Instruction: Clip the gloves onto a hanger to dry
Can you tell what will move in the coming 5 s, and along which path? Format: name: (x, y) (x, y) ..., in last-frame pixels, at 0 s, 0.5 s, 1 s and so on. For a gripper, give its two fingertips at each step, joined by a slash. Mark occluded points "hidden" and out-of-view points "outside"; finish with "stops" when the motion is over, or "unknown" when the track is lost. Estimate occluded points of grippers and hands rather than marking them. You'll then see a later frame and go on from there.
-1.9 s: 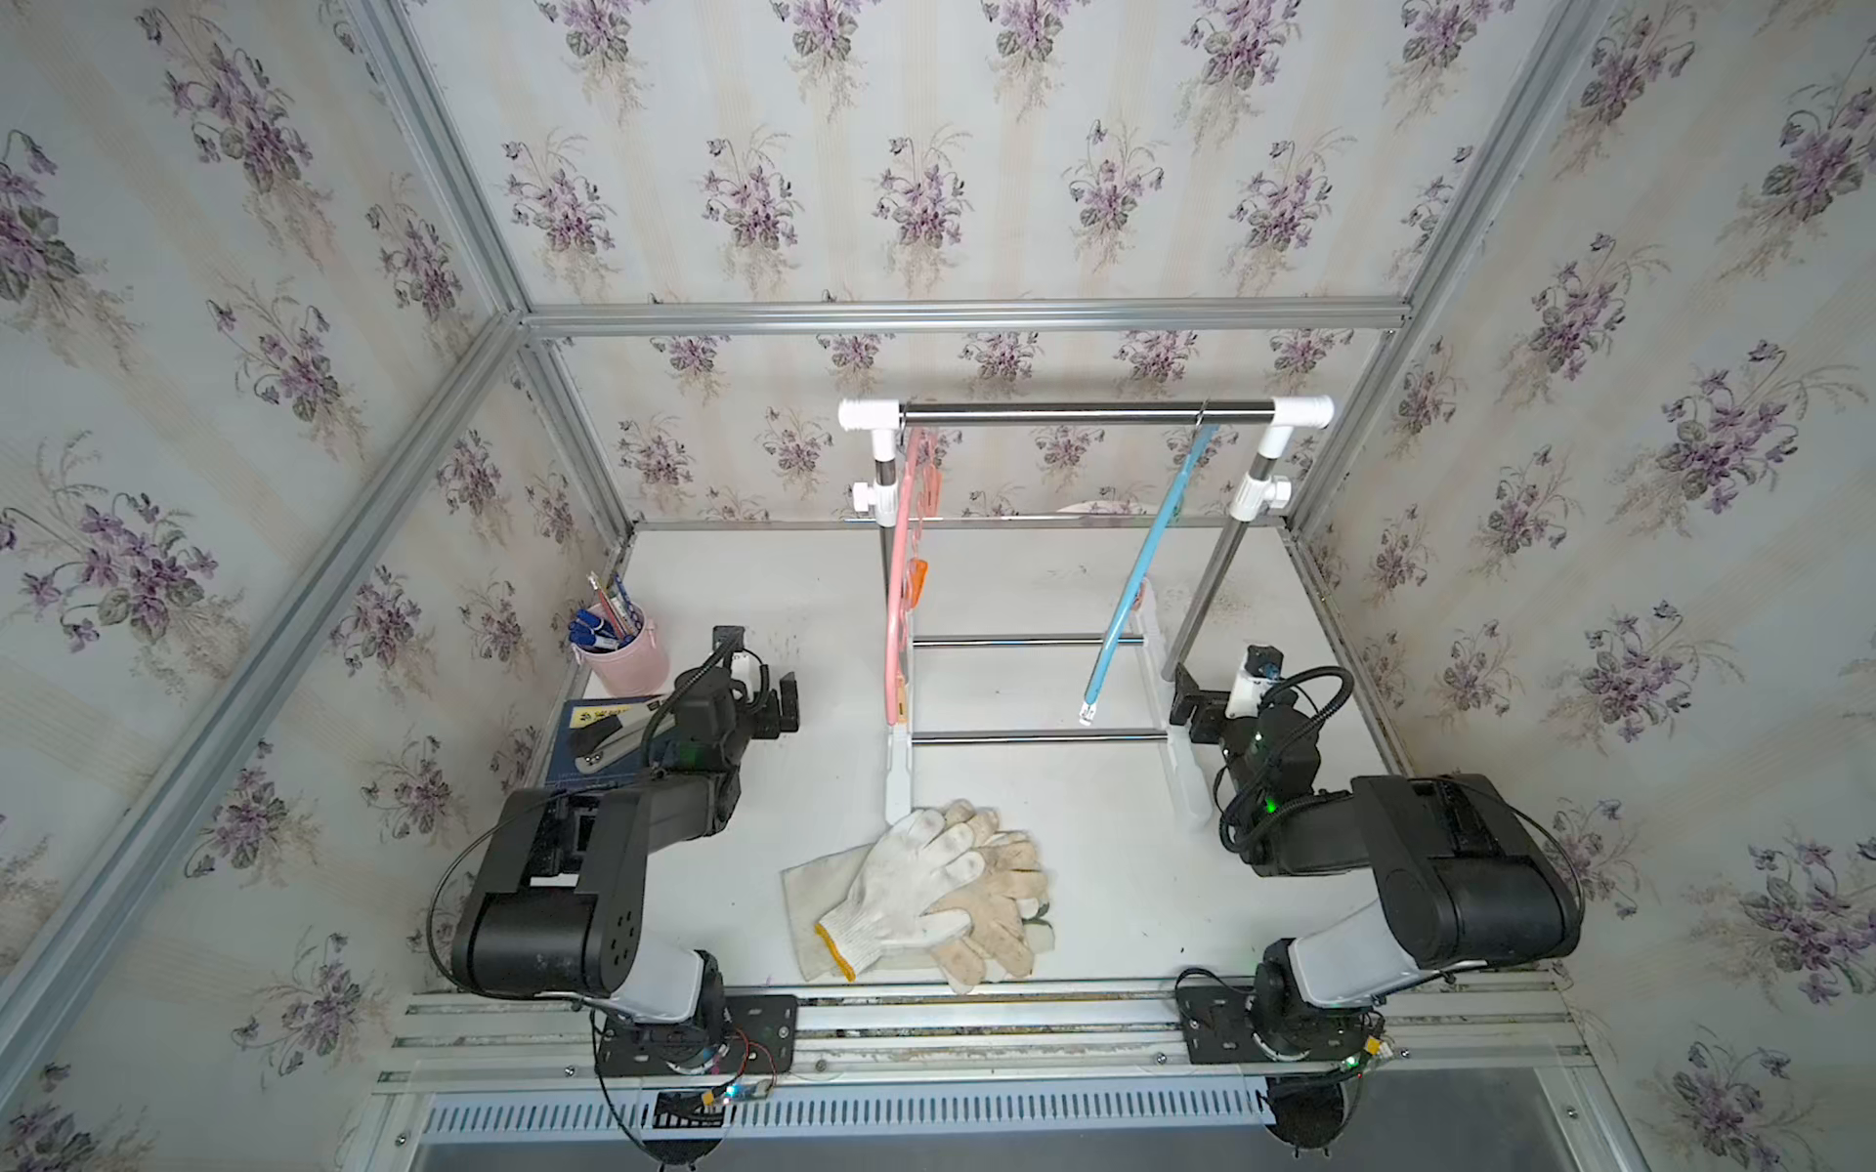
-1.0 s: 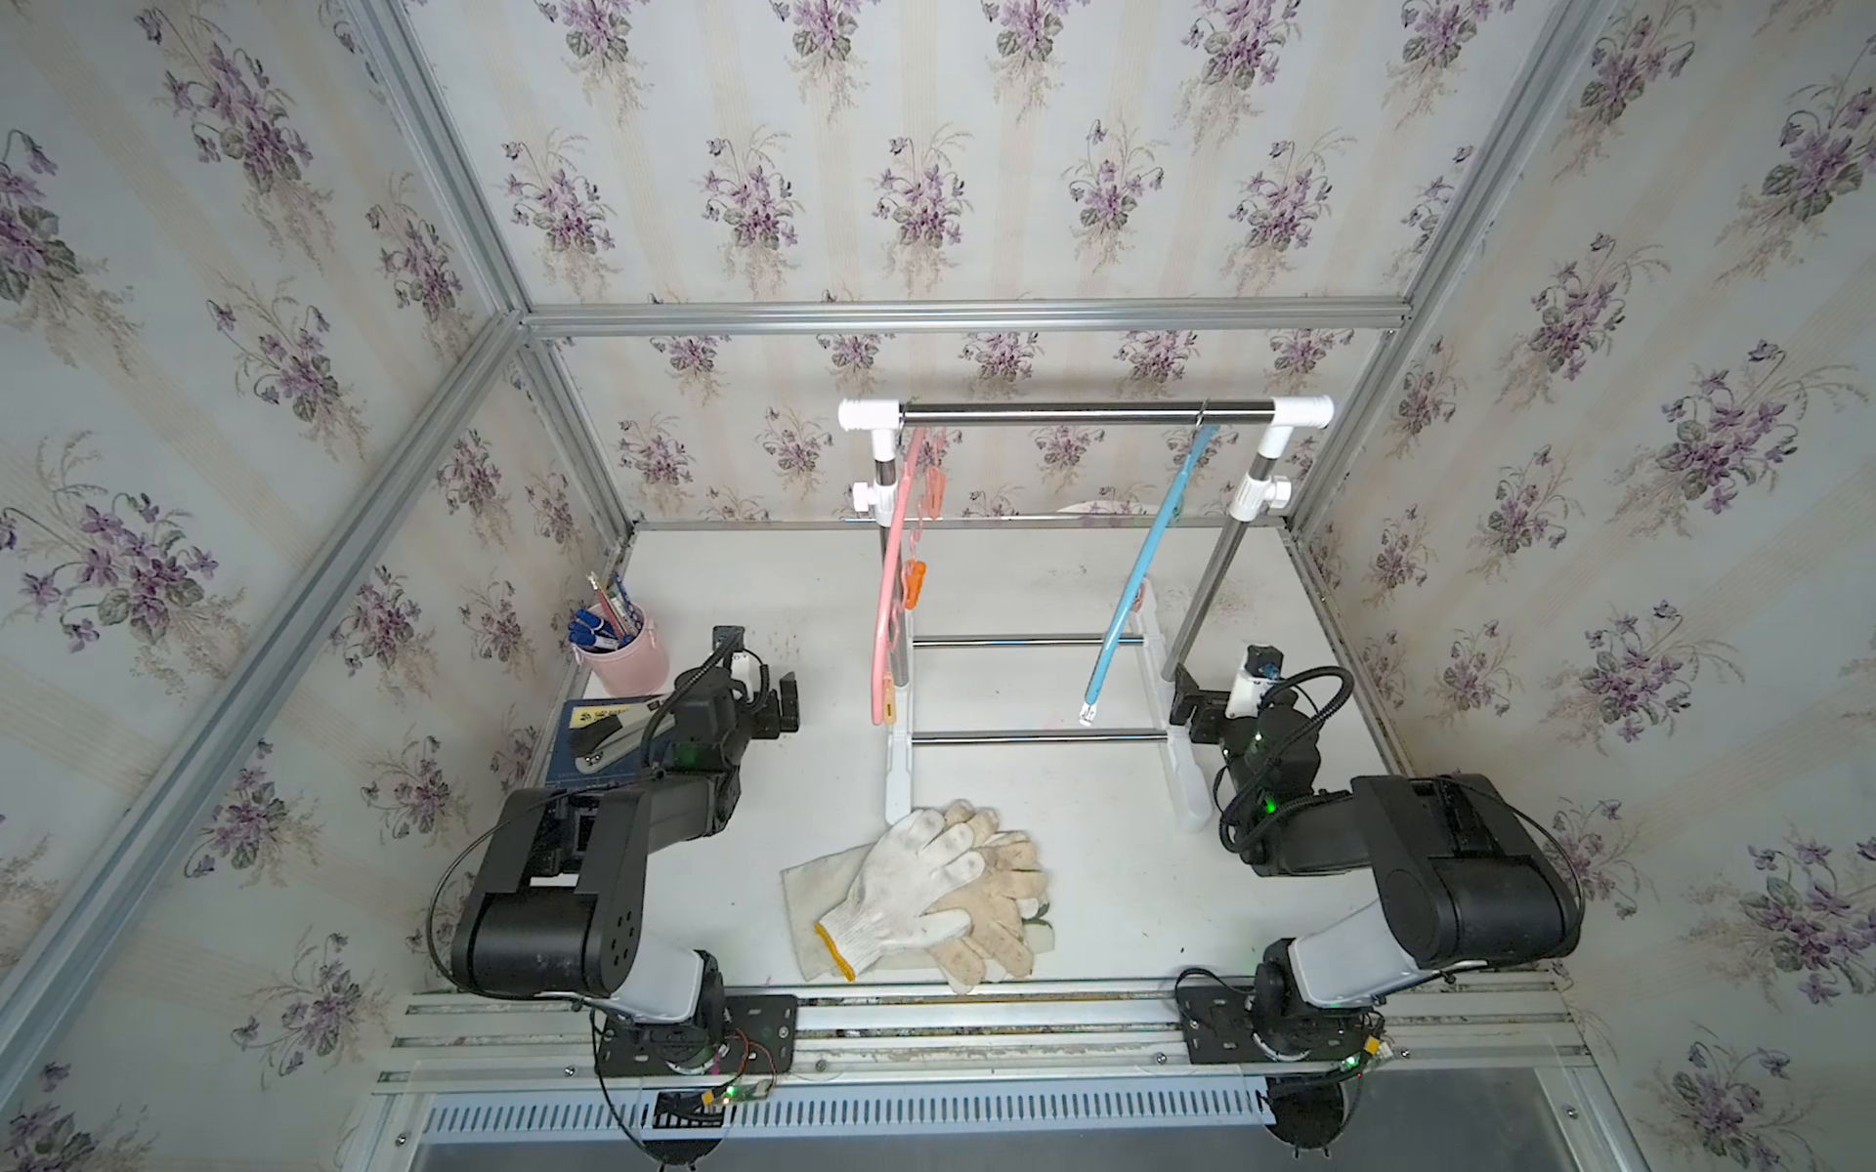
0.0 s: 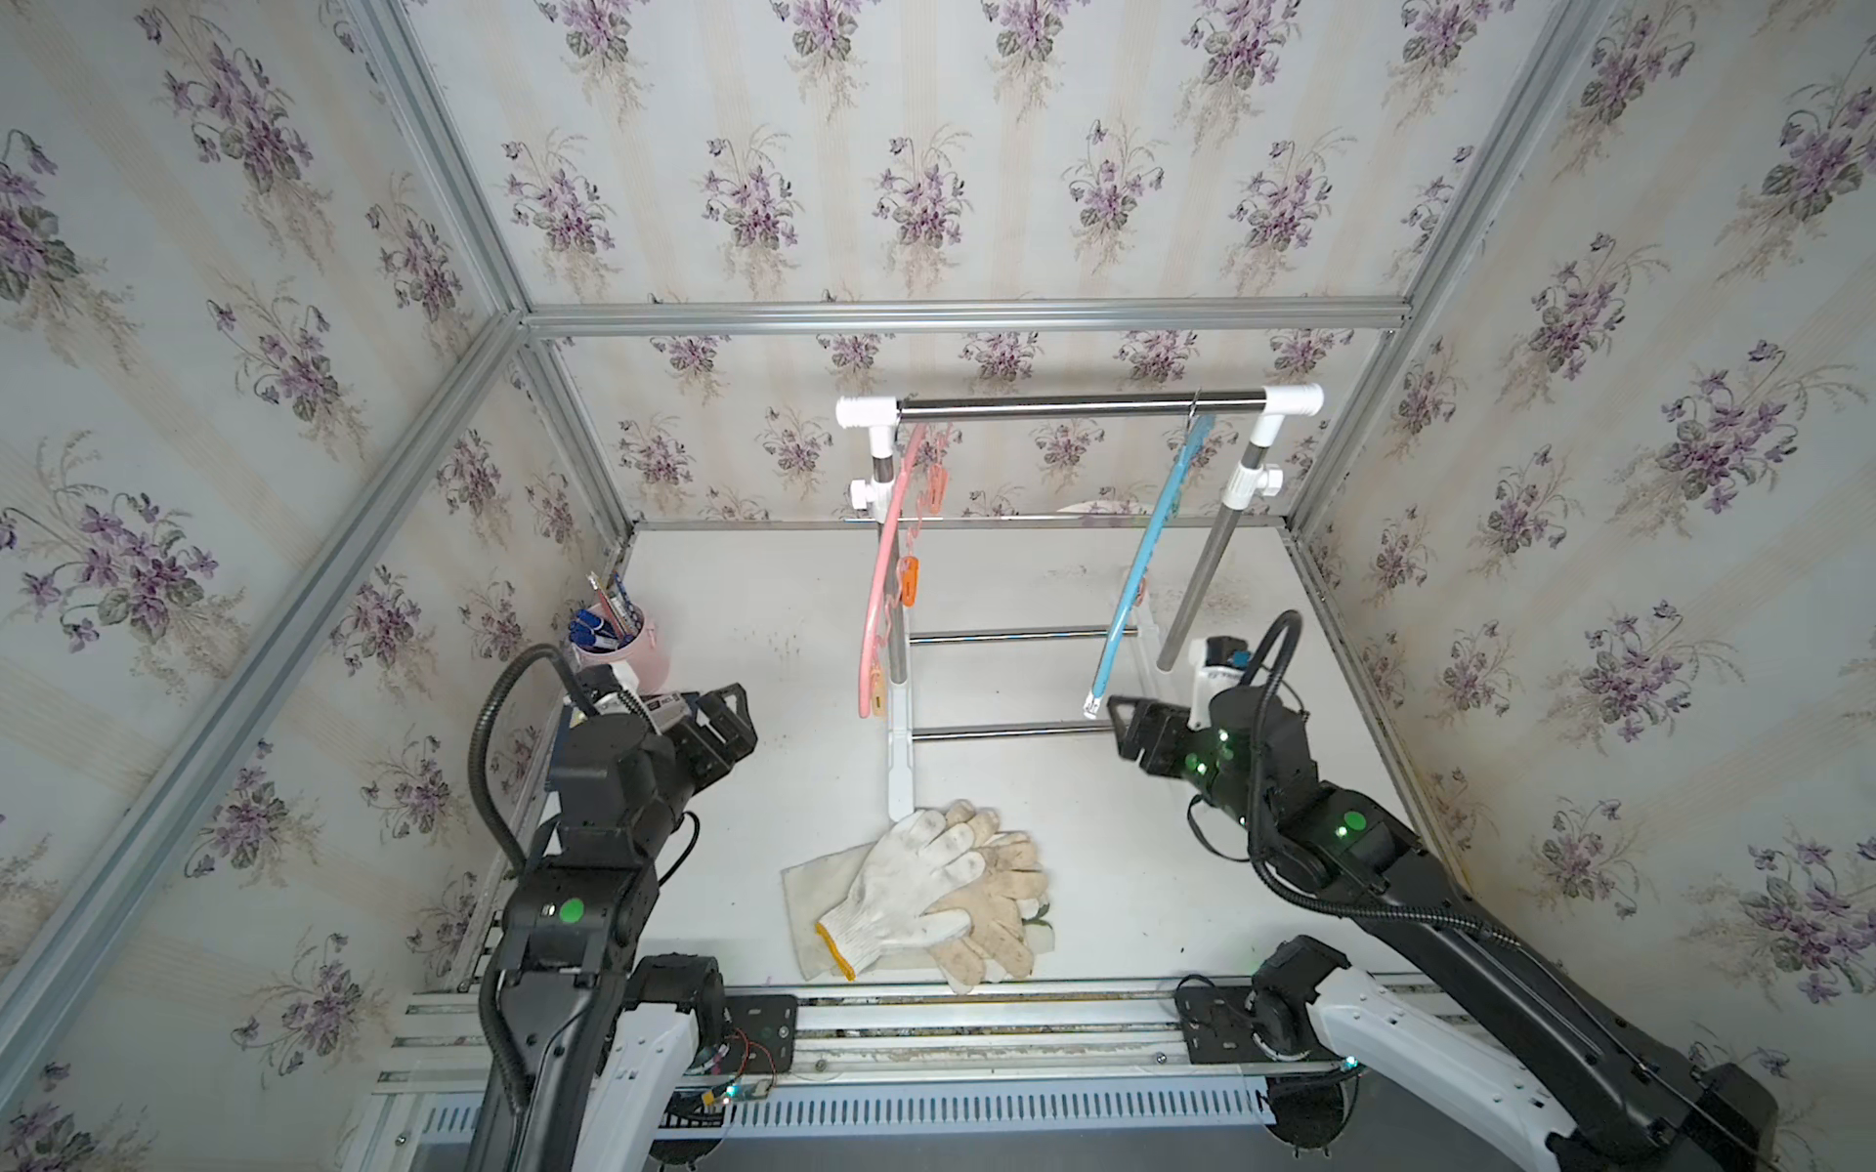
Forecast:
white glove with yellow cuff: (903, 888) (903, 888) (903, 888) (903, 888) (903, 888) (921, 872) (950, 845) (978, 806) (978, 789) (975, 746) (993, 753)
robot's left gripper: (672, 731)/(738, 688) (633, 823)/(702, 765) (605, 882)/(675, 815) (587, 925)/(658, 851) (590, 927)/(661, 854) (592, 927)/(662, 853) (632, 838)/(705, 785) (727, 719)/(802, 744) (782, 737)/(838, 794) (814, 685)/(873, 757) (903, 702)/(949, 782)
robot's right gripper: (1115, 697)/(1169, 709) (1010, 898)/(1051, 860) (903, 950)/(916, 909) (878, 996)/(880, 943) (861, 975)/(863, 926) (861, 945)/(861, 935) (881, 874)/(882, 870) (967, 774)/(969, 770) (961, 758)/(962, 755) (956, 720)/(957, 717) (986, 715)/(986, 712)

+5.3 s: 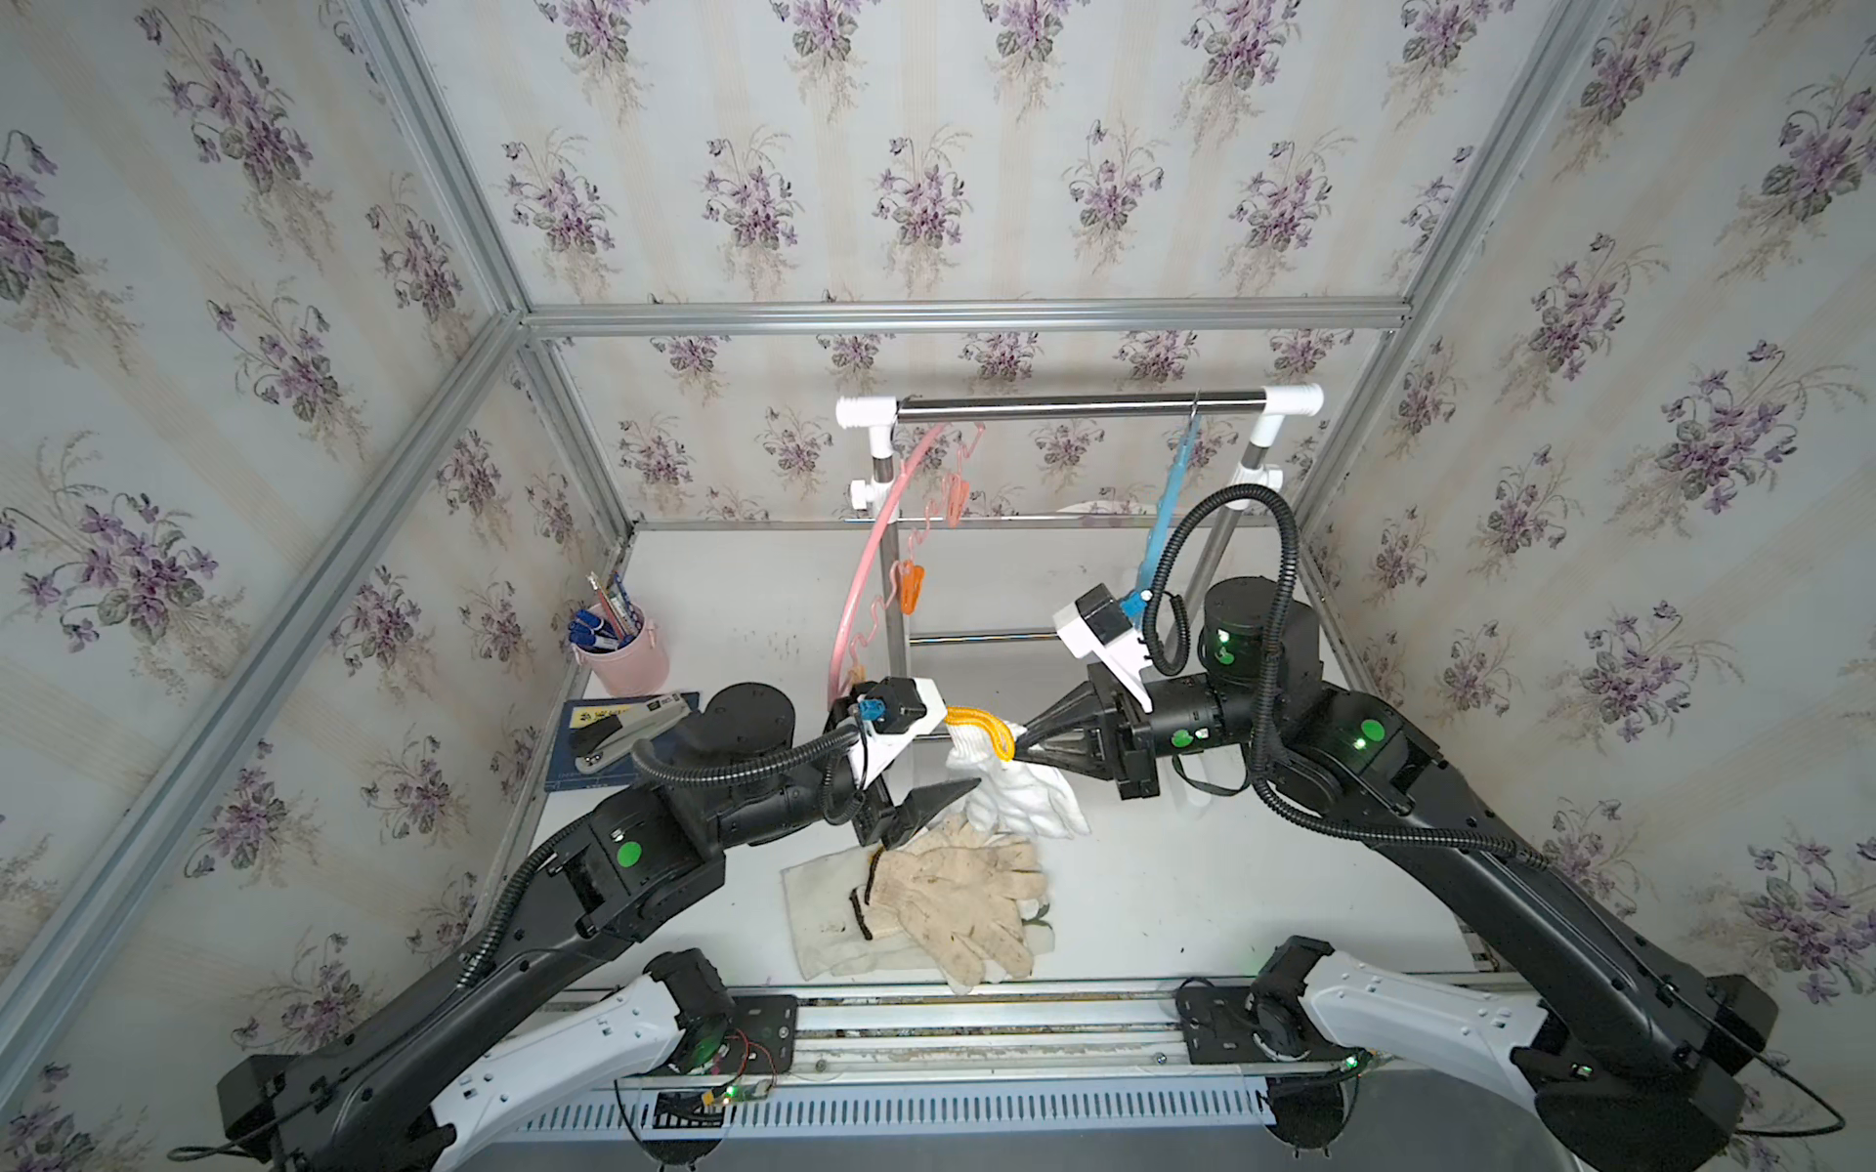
white glove with yellow cuff: (1014, 782) (1012, 783) (1002, 773) (998, 770) (1005, 774) (1016, 771) (1026, 760) (1029, 747) (1025, 743) (1019, 741) (1007, 744)
robot's left gripper: (941, 705)/(975, 778) (989, 747)/(999, 784) (980, 746)/(983, 754) (977, 743)/(978, 747) (996, 742)/(998, 746) (1003, 746)/(1005, 749) (1010, 738)/(1012, 742) (1014, 731)/(1016, 734) (1012, 726)/(1014, 729) (1000, 724)/(1002, 726) (991, 726)/(993, 729)
robot's right gripper: (1010, 745)/(1010, 742) (1017, 753)/(1016, 750) (1017, 750)/(1016, 746) (1053, 724)/(1066, 677) (1135, 750)/(1166, 709) (1087, 757)/(1145, 687) (1080, 732)/(1134, 662) (1079, 738)/(1103, 673) (1077, 735)/(1094, 669) (1072, 716)/(1091, 657) (1060, 715)/(1088, 652)

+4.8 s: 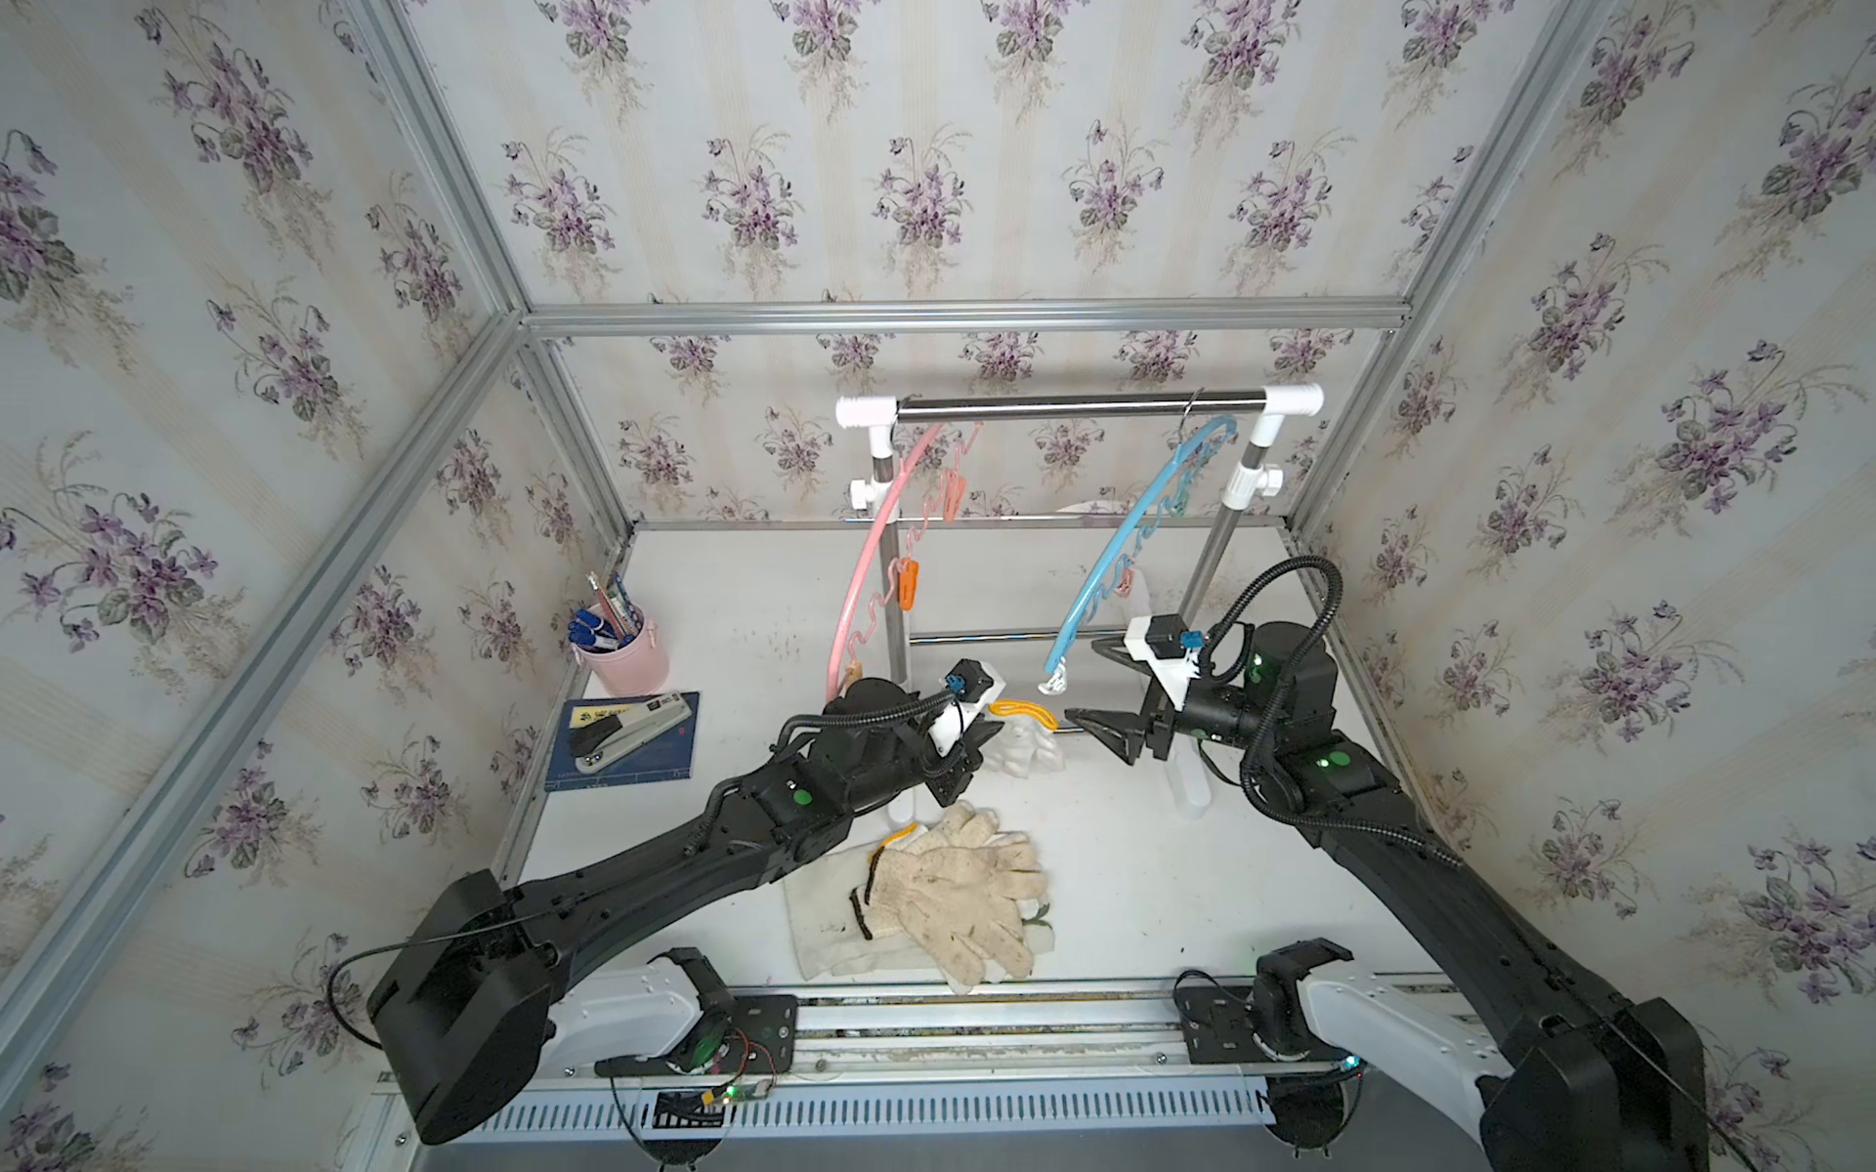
robot's right gripper: (1067, 711)/(1091, 648) (1058, 708)/(1089, 647) (1044, 713)/(1072, 653) (1046, 703)/(1069, 655) (1038, 706)/(1064, 654) (1041, 696)/(1060, 658) (1044, 682)/(1056, 659) stops

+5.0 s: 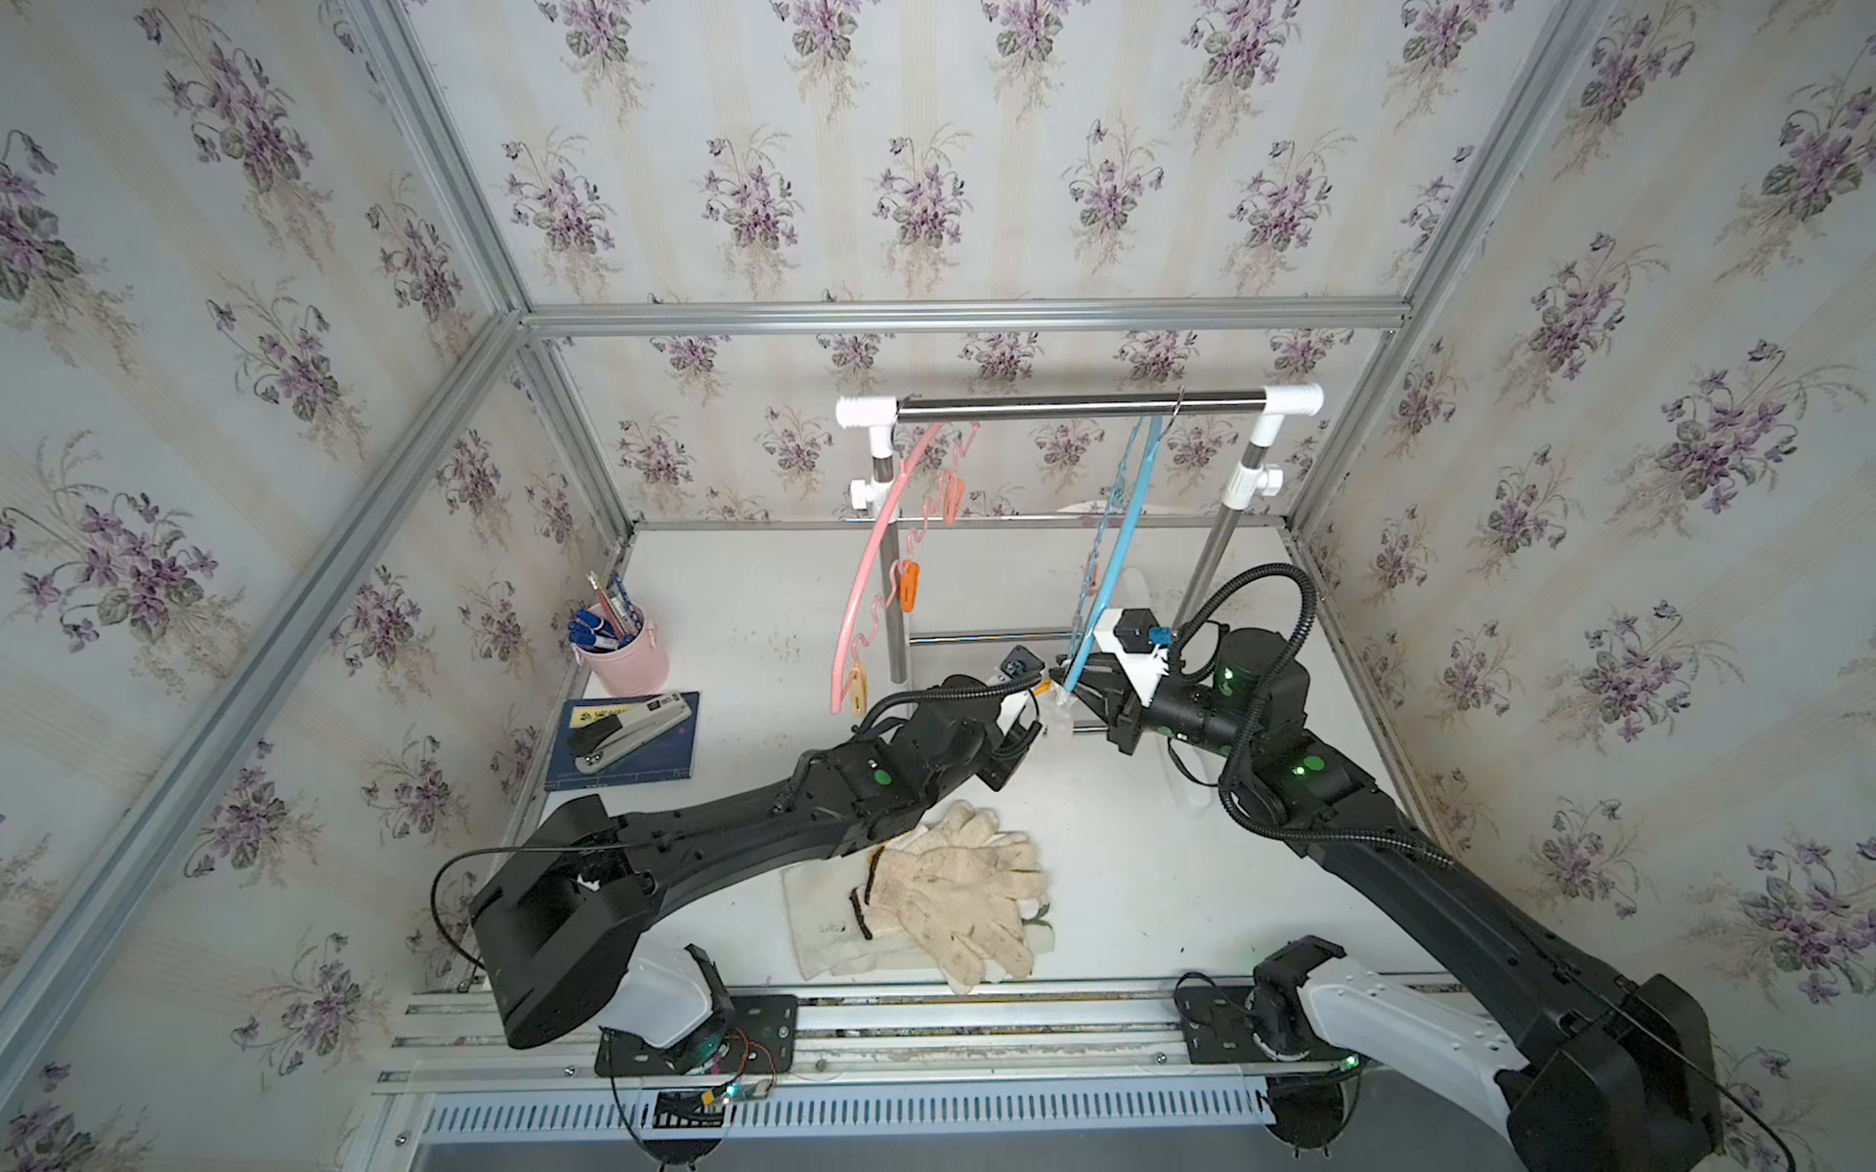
white glove with yellow cuff: (1026, 718) (1036, 720) (1044, 724) (1049, 727) (1047, 727) (1044, 727) (1048, 727) (1058, 731) (1076, 735) (1085, 732) (1111, 735)
blue clip hanger: (1114, 554) (1118, 554) (1119, 554) (1121, 553) (1125, 551) (1126, 551) (1126, 551) (1123, 547) (1131, 546) (1143, 548) (1152, 542)
robot's left gripper: (1017, 707)/(1019, 709) (1019, 714)/(1021, 716) (1029, 718)/(1031, 720) (1033, 714)/(1035, 716) (1033, 708)/(1036, 710) (1034, 708)/(1036, 710) (1043, 704)/(1045, 707) (1038, 699)/(1043, 703) (993, 677)/(1049, 713) (926, 656)/(1009, 699) (868, 689)/(947, 742)
robot's right gripper: (1052, 670)/(1056, 662) (1055, 670)/(1059, 662) (1056, 668)/(1061, 660) (1056, 672)/(1060, 664) (1057, 676)/(1064, 664) (1062, 671)/(1066, 663) (1061, 671)/(1066, 663) (1045, 701)/(1089, 632) (1068, 711)/(1117, 642) (1117, 683)/(1152, 653) (1148, 717)/(1173, 688)

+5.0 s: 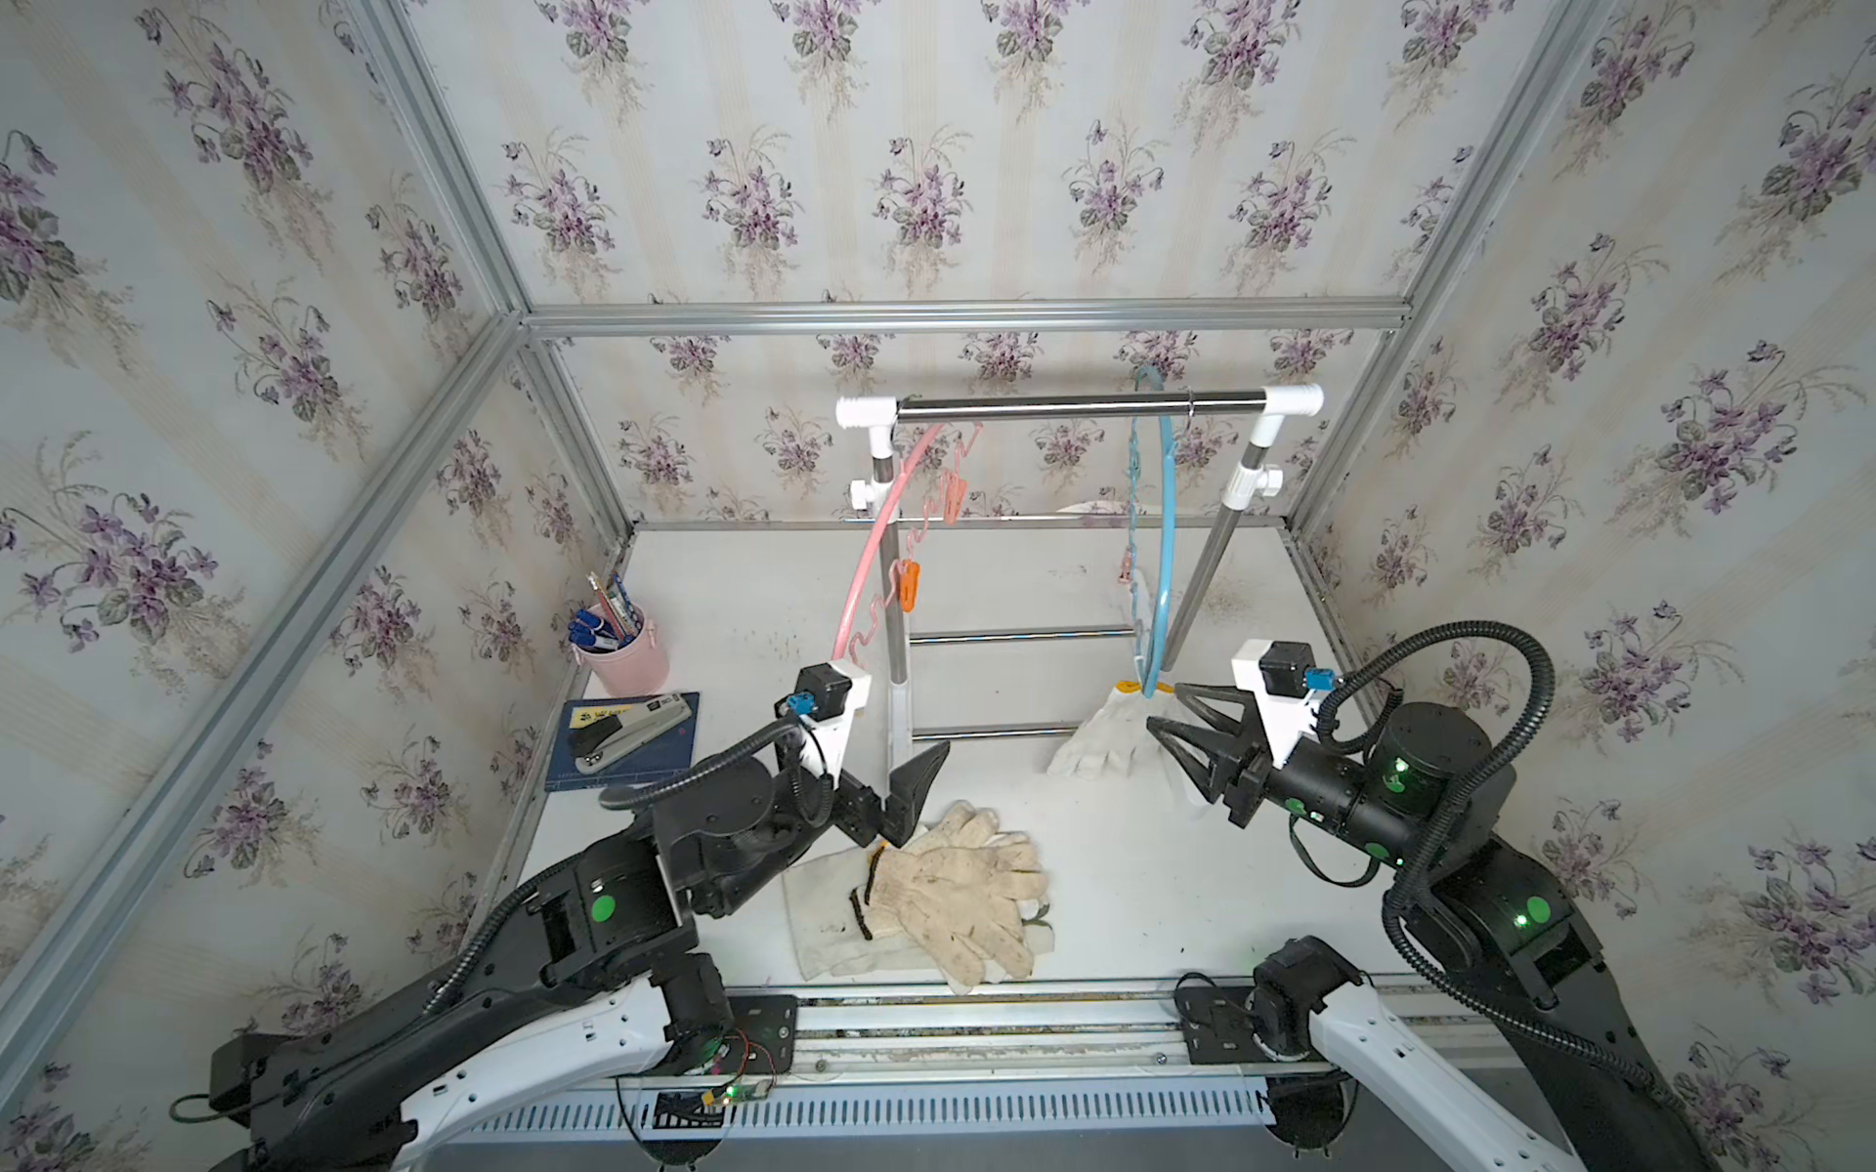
white glove with yellow cuff: (1111, 735) (1137, 732) (1164, 721) (1172, 718) (1172, 715) (1168, 717) (1164, 719) (1162, 720) (1165, 719) hidden hidden
beige glove with brown cuff: (958, 891) (958, 891) (958, 891) (958, 891) (958, 891) (963, 893) (968, 895) (982, 879) (1011, 835) (1049, 832) (1049, 847)
robot's left gripper: (868, 689)/(947, 742) (776, 684)/(867, 725) (800, 691)/(888, 737) (683, 727)/(772, 764) (656, 733)/(747, 764) (646, 732)/(738, 761) (650, 730)/(742, 758) (742, 702)/(828, 760) (907, 728)/(949, 815) (959, 759)/(979, 818) (983, 736)/(999, 782)
robot's right gripper: (1148, 717)/(1173, 688) (1111, 680)/(1136, 647) (963, 819)/(986, 768) (901, 931)/(918, 883) (876, 921)/(891, 884) (878, 908)/(885, 891) (898, 892)/(898, 890) (941, 791)/(942, 789) (1001, 758)/(1001, 756) (1029, 779)/(1028, 776) (1032, 795)/(1031, 793)

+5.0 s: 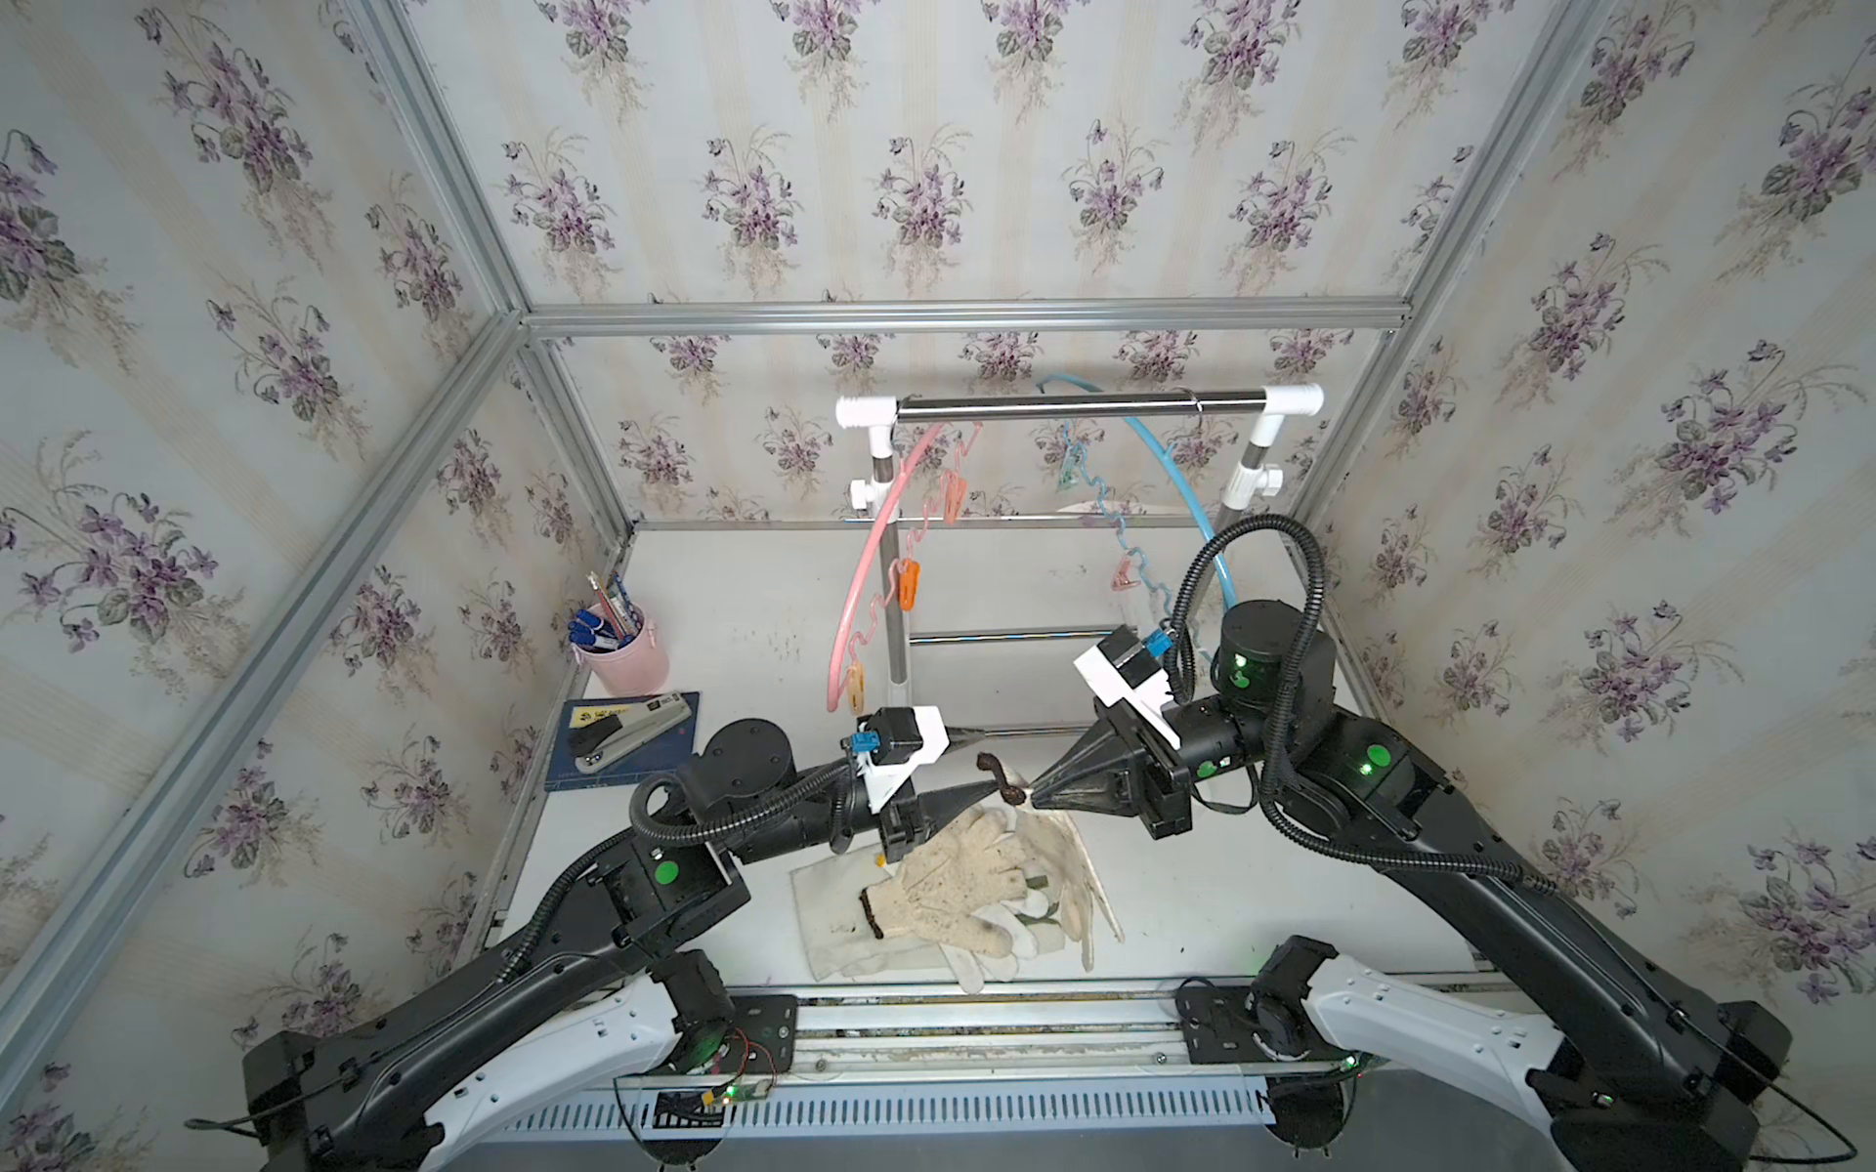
white glove with yellow cuff: hidden hidden hidden hidden hidden (1161, 721) (1161, 720) (1163, 718) (1155, 723) (1121, 731) (1079, 724)
beige glove with brown cuff: (1049, 847) (1045, 846) (1044, 843) (1044, 841) (1033, 807) (1027, 749) (1043, 716) (1051, 694) (1045, 681) (1036, 674) (1029, 674)
robot's left gripper: (983, 736)/(999, 782) (996, 743)/(1006, 778) (997, 744)/(1009, 784) (1011, 753)/(1017, 778) (1001, 754)/(1002, 758) (1014, 715)/(1016, 719) (1030, 676)/(1033, 680) (1046, 660)/(1049, 663) (1038, 642)/(1040, 645) stops
robot's right gripper: (1032, 795)/(1031, 793) (1029, 792)/(1028, 789) (1027, 785)/(1026, 783) (1025, 782)/(1024, 779) (1025, 765)/(1023, 722) (1098, 664)/(1132, 632) (1215, 588)/(1263, 585) (1293, 559)/(1339, 572) (1228, 587)/(1281, 594) (1160, 619)/(1206, 604) (1129, 638)/(1172, 597)

